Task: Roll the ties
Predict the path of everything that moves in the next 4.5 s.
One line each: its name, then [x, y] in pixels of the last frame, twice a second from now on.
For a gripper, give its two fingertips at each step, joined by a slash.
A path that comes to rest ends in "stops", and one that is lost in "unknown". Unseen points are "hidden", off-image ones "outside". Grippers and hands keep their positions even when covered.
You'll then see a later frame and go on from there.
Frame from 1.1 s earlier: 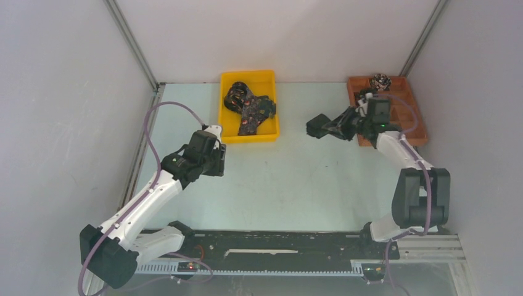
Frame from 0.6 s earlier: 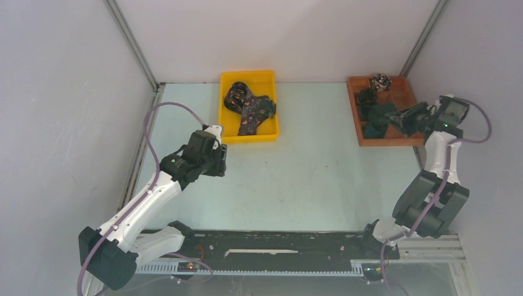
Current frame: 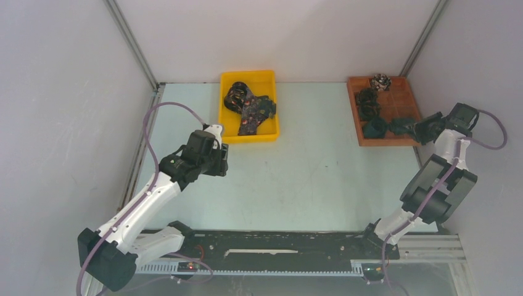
rolled dark green tie: [401, 126] [402, 127] [397, 128] [394, 129] [393, 129] [391, 129] [393, 130] hidden [394, 130] [394, 130]
robot's left gripper: [215, 165]/[227, 167] [215, 164]/[228, 167] [215, 165]/[228, 167] [215, 165]/[228, 167] [215, 165]/[228, 167] [213, 164]/[227, 166] [211, 162]/[224, 164] [198, 159]/[222, 161] [187, 156]/[212, 156] [185, 155]/[211, 155]
robot's right gripper: [406, 127]/[407, 130] [408, 127]/[409, 130] [402, 128]/[404, 130] [397, 130]/[400, 132] [394, 132]/[397, 134] [385, 133]/[396, 138] [385, 116]/[408, 127] [367, 119]/[390, 131] [341, 141]/[362, 148] [328, 150]/[349, 155]

